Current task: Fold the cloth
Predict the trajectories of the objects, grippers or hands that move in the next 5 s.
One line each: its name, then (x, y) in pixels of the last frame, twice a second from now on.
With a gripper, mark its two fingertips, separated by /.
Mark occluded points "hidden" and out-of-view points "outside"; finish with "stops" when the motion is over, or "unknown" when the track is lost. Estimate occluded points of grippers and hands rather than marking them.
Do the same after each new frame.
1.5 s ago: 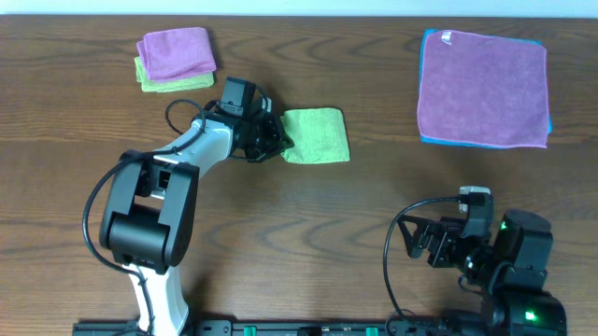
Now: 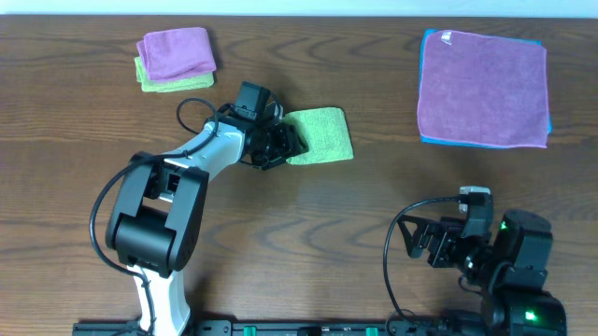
folded green cloth: (319, 136) (302, 116) (285, 96) (253, 59) (218, 17) (207, 11) (183, 16) (178, 29) (176, 39) (173, 42) (171, 43)
robot's left gripper: (289, 159)/(307, 150) (303, 153)/(304, 153) (284, 117)/(285, 117) (233, 41)/(234, 41) outside (201, 2)/(202, 2) outside (168, 23)/(169, 23) (170, 47)/(171, 46) (155, 56)/(183, 41) (154, 60)/(185, 44)

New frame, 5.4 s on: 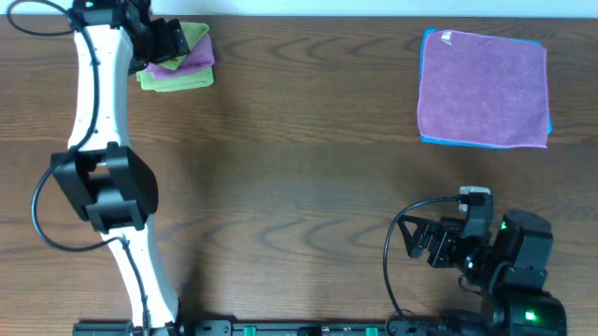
robot's left gripper: (144, 63)/(184, 49) (138, 85)/(181, 71) (116, 110)/(160, 92) (116, 112)/(164, 95) (123, 151)/(172, 137) (143, 205)/(189, 195) (146, 227)/(190, 217) (149, 231)/(193, 224) (152, 228)/(198, 229) stops

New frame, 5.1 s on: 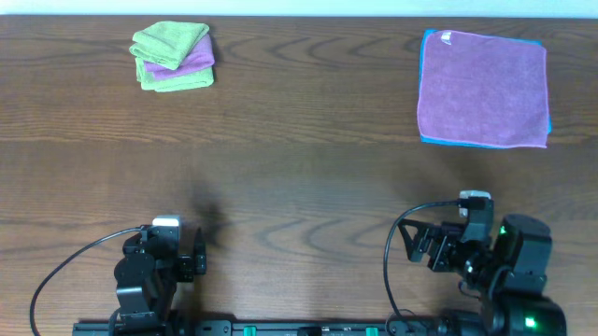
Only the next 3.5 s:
robot's right gripper: (401, 222)/(440, 224) (423, 225)/(472, 228) (420, 231)/(467, 234) (412, 235)/(459, 235) stops

